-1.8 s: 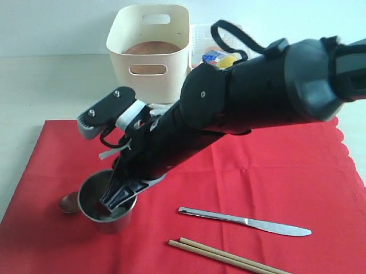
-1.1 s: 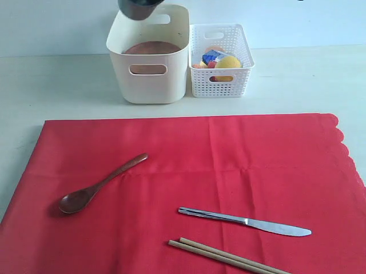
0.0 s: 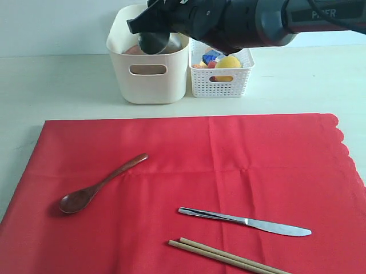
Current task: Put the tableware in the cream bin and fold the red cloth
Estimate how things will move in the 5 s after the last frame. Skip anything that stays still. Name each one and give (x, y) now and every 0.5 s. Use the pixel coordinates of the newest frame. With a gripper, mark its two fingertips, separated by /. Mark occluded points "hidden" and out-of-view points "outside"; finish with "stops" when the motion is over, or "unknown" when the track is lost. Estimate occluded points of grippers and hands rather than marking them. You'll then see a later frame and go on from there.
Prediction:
brown wooden spoon: (100, 186) (100, 186) (100, 186) (100, 186) (103, 187) (103, 184) (94, 161) (88, 66) (145, 18) (159, 47) (148, 69)
robot's right gripper: (149, 9)/(167, 3) (131, 6)/outside (107, 36)/(138, 16) (86, 163)/(94, 131) (95, 194)/(97, 161) (107, 192)/(107, 186) (98, 171)/(98, 165) (76, 74)/(78, 69) outside (149, 13)/(154, 12) (131, 12)/(162, 7)

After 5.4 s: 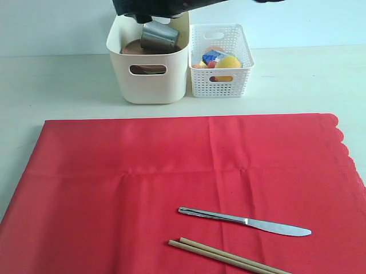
steel table knife: (245, 221) (245, 221) (245, 221) (245, 221) (245, 221) (246, 222) (248, 225) (238, 211) (211, 158) (218, 144) (218, 144)
robot's right gripper: (122, 7)/(153, 0) (217, 78)/(217, 77) (227, 162)/(227, 162) (224, 209)/(225, 208) (229, 225)/(243, 206) (231, 234)/(243, 215) (235, 226)/(239, 219) (226, 210)/(230, 203) (192, 128)/(192, 127) (185, 99)/(185, 99) (206, 125)/(212, 121)

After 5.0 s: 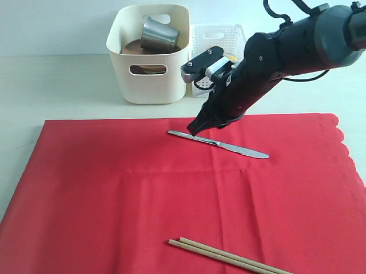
steel table knife: (218, 144) (218, 141) (220, 137) (223, 137) (223, 132) (221, 123) (220, 115) (198, 66) (157, 20) (142, 20) (139, 56)
wooden chopstick: (233, 262) (239, 257) (245, 252) stops
wooden chopstick: (246, 261) (252, 256) (259, 251) stops
robot's right gripper: (205, 126)/(213, 120) (203, 143)/(217, 131) (210, 135)/(214, 131) (203, 61)/(203, 61) (200, 130)/(211, 123) (204, 134)/(212, 128) (208, 127)/(212, 125) (189, 49)/(194, 47) outside outside (121, 4)/(143, 1)

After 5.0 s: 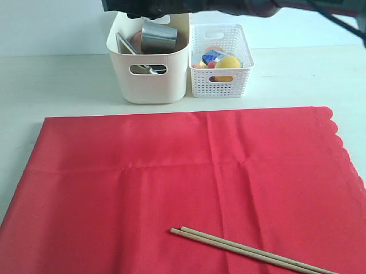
wooden chopstick: (245, 252) (245, 252) (245, 252) (245, 252) (245, 252) (240, 254) (234, 252) (234, 252) (234, 252) (234, 252) (237, 247)
wooden chopstick: (259, 251) (259, 251) (259, 251) (259, 251) (259, 251) (253, 253) (242, 247) (238, 234) (240, 242) (237, 249) (239, 246)
robot's right gripper: (121, 2)/outside (188, 69)/(188, 69) (228, 163)/(228, 163) (237, 249)/(238, 246) (234, 264)/(246, 239) (236, 270)/(247, 249) (239, 264)/(244, 254) (223, 229)/(226, 225) (234, 251)/(236, 247) (234, 263)/(243, 248) (237, 257)/(239, 253)

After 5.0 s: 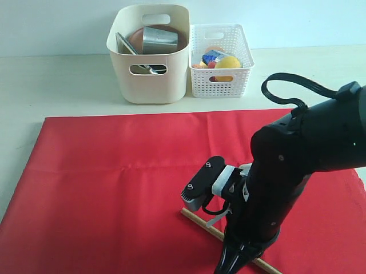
wooden chopstick: (237, 247) (204, 181) (171, 106) (139, 26) (145, 44) (169, 92) (211, 104) (213, 101) stops
wooden chopstick: (239, 246) (204, 180) (171, 104) (138, 22) (131, 13) (129, 8) (128, 38) (136, 50) stops
robot's right gripper: (237, 257)/(239, 253) (216, 215)/(219, 211) (121, 44)/(124, 41) outside outside outside outside outside outside (170, 95)/(180, 72) (220, 108)/(232, 91)

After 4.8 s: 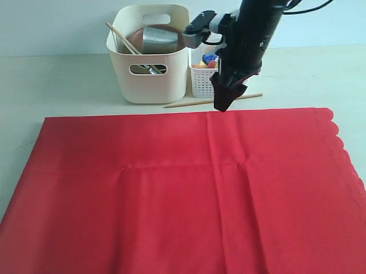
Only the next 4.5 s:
wooden chopstick: (213, 101) (213, 101) (213, 101) (213, 101) (213, 101) (213, 101) (213, 101) (220, 102) stops
robot's right gripper: (215, 109)/(226, 91) (211, 117)/(223, 100) (195, 108)/(207, 93) (202, 99)/(203, 99) (222, 76)/(222, 75) (250, 88)/(251, 87) (247, 99)/(257, 87) (244, 106)/(253, 95) (245, 69)/(255, 58) (222, 89)/(222, 89)

